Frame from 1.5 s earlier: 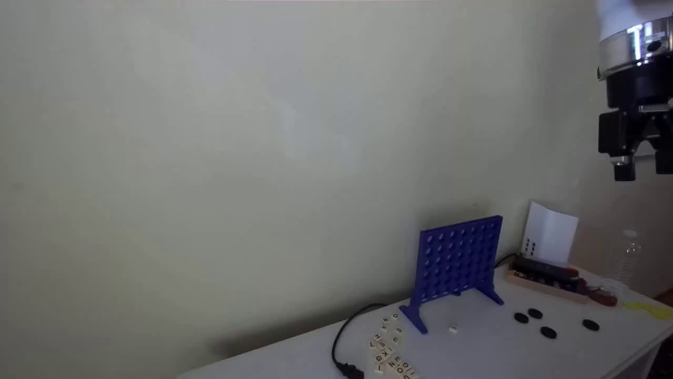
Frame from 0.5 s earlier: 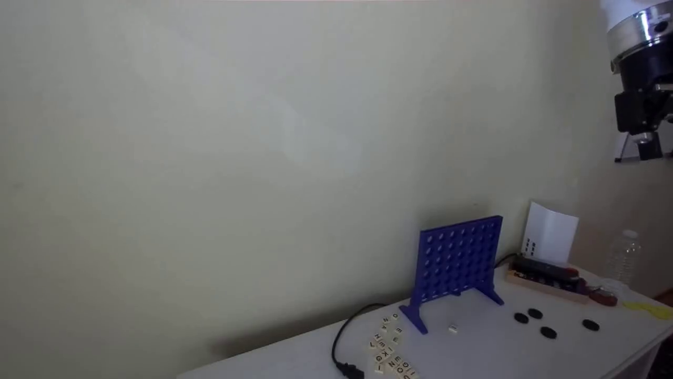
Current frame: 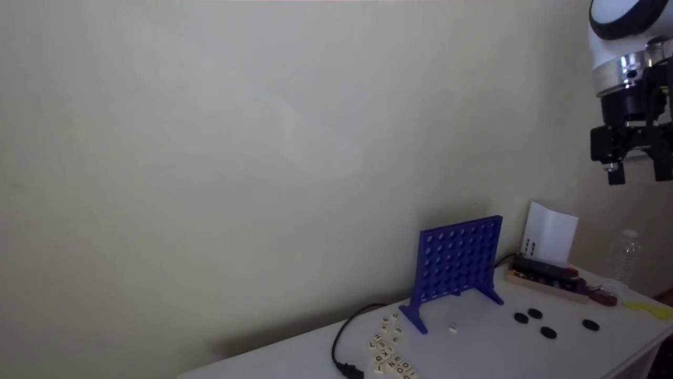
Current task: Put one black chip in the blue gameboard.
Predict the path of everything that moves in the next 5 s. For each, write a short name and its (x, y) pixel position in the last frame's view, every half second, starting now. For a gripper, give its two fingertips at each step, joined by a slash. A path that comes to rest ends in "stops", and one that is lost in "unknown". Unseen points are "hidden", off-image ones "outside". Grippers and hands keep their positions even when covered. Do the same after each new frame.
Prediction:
gripper: (665, 180)/(621, 184) (661, 197)/(618, 203) (628, 232)/(587, 235) (602, 288)/(566, 286) (595, 291)/(559, 290) (573, 298)/(540, 300) (558, 299)/(530, 305) (552, 305)/(526, 312) (546, 309)/(531, 313) (554, 306)/(532, 314) (554, 308)/(535, 316)

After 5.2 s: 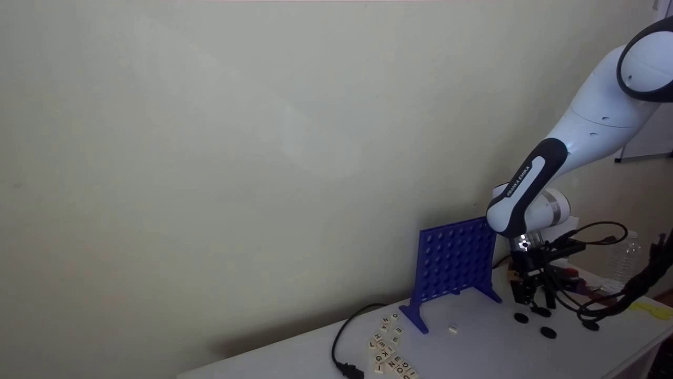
black chip: (544, 312) (548, 317) (552, 322) stops
gripper: (553, 309)/(538, 316) (550, 313)/(548, 314) (555, 312)/(544, 318) (561, 311)/(539, 322) (564, 315)/(542, 326) (574, 323)/(550, 335) (574, 323)/(547, 331) (572, 321)/(544, 328) (564, 320)/(544, 324) stops

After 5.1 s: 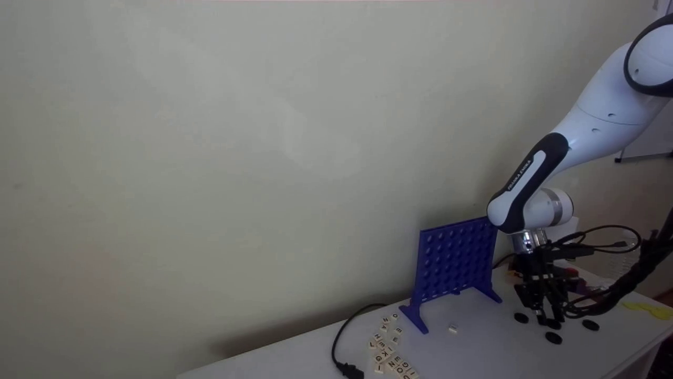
black chip: (553, 324) (553, 324) (555, 323) (566, 315) (568, 296) (552, 265) (538, 239) (527, 220) (524, 214) stops
gripper: (561, 321)/(545, 324) (557, 322)/(546, 324) (559, 320)/(549, 323) (573, 313)/(563, 316) (577, 294)/(566, 297) (559, 263)/(549, 266) (544, 237)/(534, 240) (530, 216)/(521, 220) (528, 209)/(520, 213) stops

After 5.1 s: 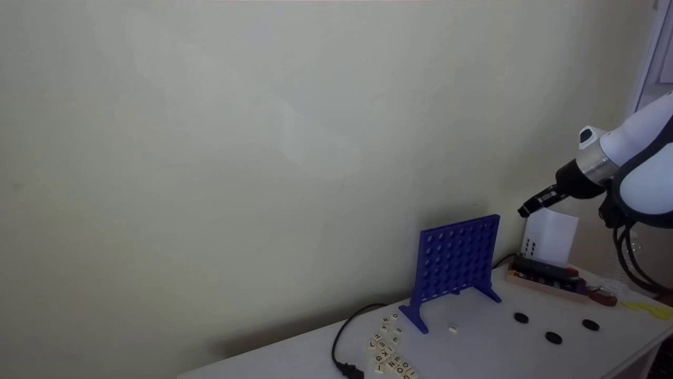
black chip: (524, 212) (524, 215) (517, 215) (511, 207) (505, 206) (502, 208) (500, 208) (499, 208) stops
gripper: (528, 209)/(520, 213) (528, 212)/(520, 216) (520, 214)/(513, 218) (514, 204)/(507, 208) (506, 205)/(499, 209) (504, 205)/(497, 209) (503, 205)/(496, 209) (501, 207)/(494, 211) stops

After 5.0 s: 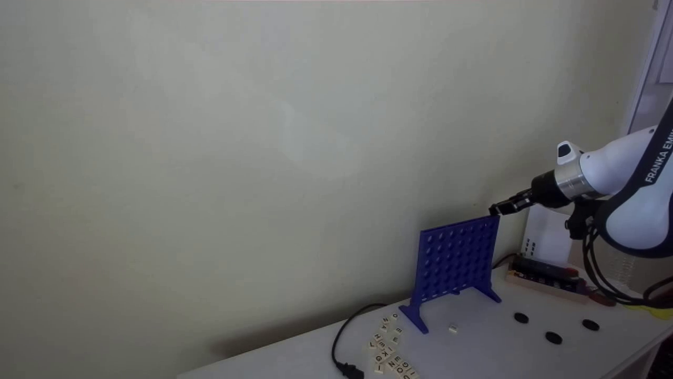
black chip: (495, 211) (493, 212) (492, 212) (493, 213) (495, 213) (495, 213) (495, 214) (495, 216) (493, 228) (489, 252) (485, 276)
gripper: (497, 208)/(490, 212) (495, 210)/(488, 214) (494, 210)/(487, 214) (494, 210)/(488, 214) (497, 211)/(490, 215) (497, 211)/(490, 215) (497, 211)/(490, 216) (497, 211)/(490, 216) (505, 213)/(490, 223) (511, 212)/(492, 224) (521, 208)/(500, 220)

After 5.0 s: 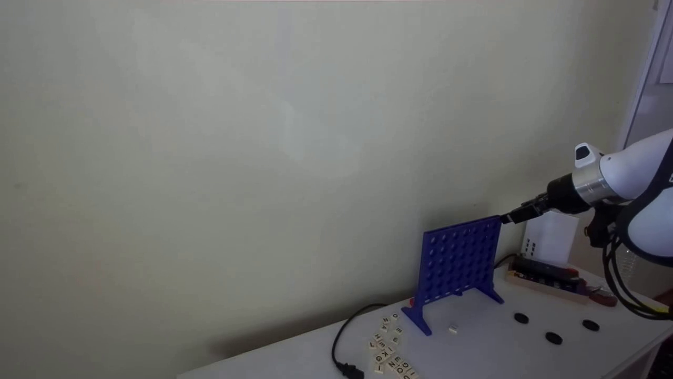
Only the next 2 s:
gripper: (521, 208)/(500, 220) (531, 215)/(512, 227) (538, 232)/(516, 242) (551, 255)/(524, 265) (568, 257)/(538, 266)

